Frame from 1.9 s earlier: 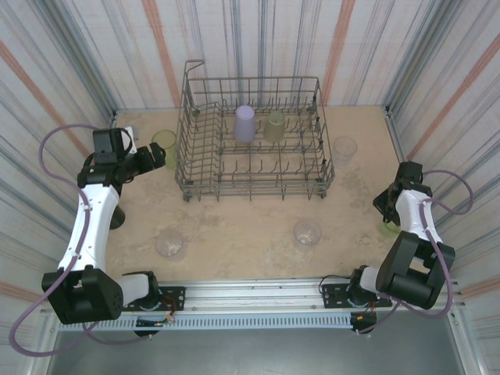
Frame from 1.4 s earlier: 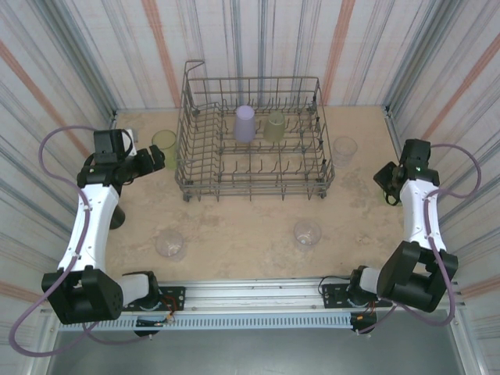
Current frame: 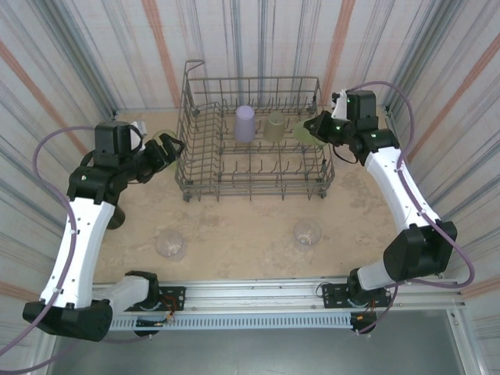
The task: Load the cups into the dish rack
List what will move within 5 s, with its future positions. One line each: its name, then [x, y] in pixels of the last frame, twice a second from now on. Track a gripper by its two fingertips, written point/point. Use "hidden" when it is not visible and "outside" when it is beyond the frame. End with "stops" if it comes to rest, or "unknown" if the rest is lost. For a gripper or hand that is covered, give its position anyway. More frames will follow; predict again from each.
short green cup: [309, 134] [291, 131] [274, 129] [259, 127] [251, 127] [246, 129] [246, 127] [252, 120] [270, 110] [290, 102] [305, 112]
robot's left gripper: [161, 163]/[183, 146] [181, 151]/[201, 133] [204, 139]/[220, 119] [216, 134]/[228, 110] [226, 135]/[235, 110] [232, 135]/[240, 111] [235, 130]/[240, 112] [240, 123]/[247, 107] [250, 105]/[262, 92] [272, 90]/[289, 84] [290, 101]/[308, 103]
robot's right gripper: [305, 125]/[306, 125] [281, 126]/[282, 126] [267, 121]/[267, 121] [262, 116]/[262, 117] [255, 119]/[255, 119] [250, 121]/[250, 121] [250, 120]/[250, 120] [256, 117]/[253, 127] [290, 120]/[299, 134] [331, 135]/[348, 150] [336, 152]/[356, 166]

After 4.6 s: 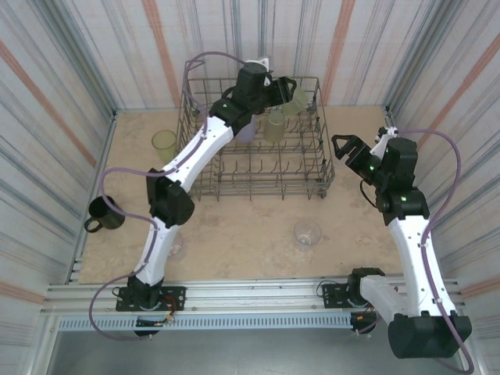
short green cup: [294, 101] [305, 112] [308, 112] [306, 117] [303, 124] stops
robot's left gripper: [276, 89]/[293, 84] [296, 101]/[314, 104] [299, 101]/[317, 107] [293, 103]/[311, 108] [290, 108]/[307, 112] [288, 105]/[311, 110] [288, 107]/[313, 113] [292, 79]/[322, 88] [252, 99]/[284, 108] [196, 131]/[230, 135] [125, 165]/[159, 156]
robot's right gripper: [334, 138]/[352, 153] [337, 152]/[356, 167] [337, 157]/[356, 170] [335, 158]/[355, 172] [334, 160]/[354, 173] [334, 160]/[353, 173] [333, 160]/[352, 173] [333, 163]/[352, 176] [334, 165]/[355, 179] [333, 170]/[354, 183] [326, 172]/[347, 184]

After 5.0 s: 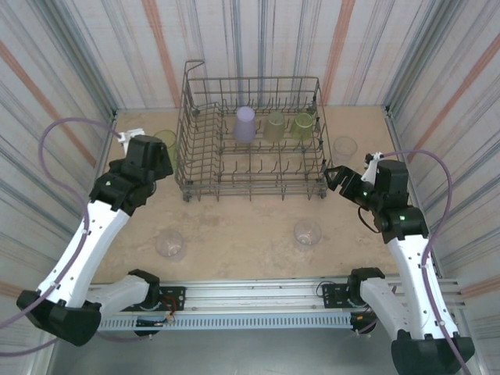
black mug: hidden [105, 213] [105, 213] [105, 213] [105, 213] [104, 212] [102, 210] [108, 201] [115, 189] [123, 171] [132, 148]
robot's left gripper: [126, 165]/[160, 156] [104, 189]/[134, 174] [102, 205]/[128, 187] [100, 207]/[123, 189] [104, 204]/[119, 193] [109, 206]/[119, 198] [113, 203]/[114, 202] [120, 199]/[121, 197] [122, 179]/[123, 178] [128, 165]/[129, 164] [136, 144]/[137, 143]
robot's right gripper: [326, 172]/[347, 184] [322, 171]/[344, 182] [322, 171]/[343, 182] [322, 171]/[344, 181] [322, 171]/[344, 181] [321, 171]/[343, 181] [321, 172]/[343, 181] [320, 172]/[342, 182] [316, 174]/[337, 183] [310, 175]/[332, 184] [308, 175]/[330, 185]

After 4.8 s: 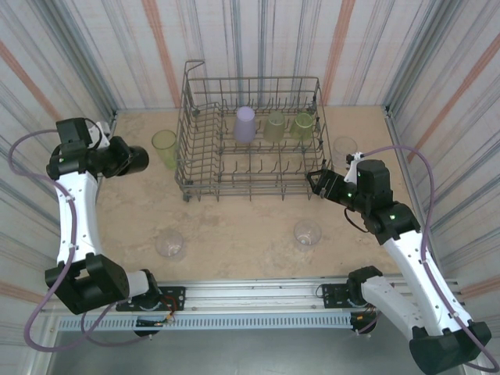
black mug: [130, 160] [137, 134] [158, 121] [189, 119] [203, 123] [205, 130] [204, 132] [201, 130] [200, 130] [205, 129] [217, 126]
robot's left gripper: [134, 153]/[135, 152] [135, 128]/[136, 127] [161, 120]/[162, 119] [191, 120]/[192, 120] [207, 128]/[208, 128] [215, 143]/[216, 144] [203, 137]/[204, 138] [202, 135]/[203, 136] [203, 135]/[204, 136] [201, 134]/[205, 137] [185, 123]/[202, 133]
robot's right gripper: [309, 176]/[331, 185] [307, 175]/[329, 184] [298, 171]/[318, 181] [285, 160]/[301, 172] [266, 146]/[277, 162] [242, 129]/[248, 149] [218, 122]/[221, 146] [213, 120]/[212, 147] [205, 114]/[203, 139] [205, 118]/[205, 140] [219, 118]/[223, 140]

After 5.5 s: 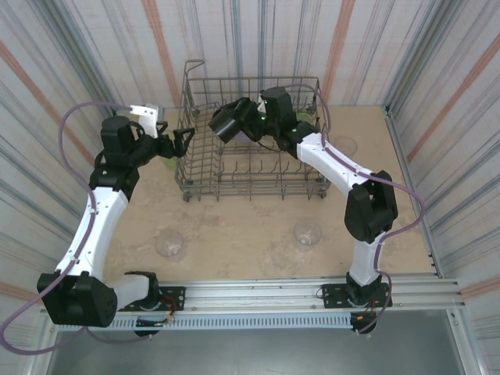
black mug: [229, 123] [227, 126] [226, 130] [225, 133] [223, 133] [230, 141] [227, 145] [229, 147] stops
robot's left gripper: [168, 125]/[193, 131] [146, 130]/[174, 129] [135, 132]/[162, 127] [135, 133]/[161, 127] [134, 132]/[159, 125] [132, 132]/[158, 124] [133, 130]/[158, 123] [133, 130]/[158, 123] [132, 131]/[158, 123] [130, 131]/[155, 123] [126, 136]/[151, 127]
robot's right gripper: [225, 109]/[238, 124] [223, 116]/[243, 117] [214, 130]/[234, 121] [212, 133]/[230, 121] [212, 133]/[230, 121] [219, 142]/[236, 130] [218, 146]/[234, 134] [216, 148]/[235, 134] [215, 143]/[235, 128] [215, 133]/[237, 119] [221, 125]/[245, 113]

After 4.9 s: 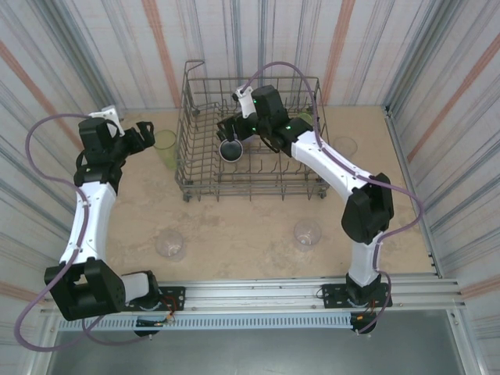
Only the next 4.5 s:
tall green tumbler: [166, 149] [166, 149] [166, 149] [166, 149] [166, 149] [166, 149] [166, 147] [164, 146] [155, 147] [148, 144]
robot's left gripper: [126, 135]/[151, 125] [123, 142]/[148, 130] [127, 145]/[153, 134] [128, 139]/[153, 128] [141, 148]/[163, 139] [145, 153]/[164, 145] [153, 148]/[154, 148] [151, 149]/[152, 149] [142, 154]/[143, 153] [137, 153]/[138, 152]
robot's right gripper: [219, 125]/[243, 113] [232, 137]/[258, 126] [253, 161]/[280, 151] [264, 173]/[292, 165] [280, 178]/[306, 174] [287, 175]/[312, 174] [288, 173]/[313, 174] [285, 172]/[309, 174] [279, 175]/[302, 178] [263, 174]/[287, 176]

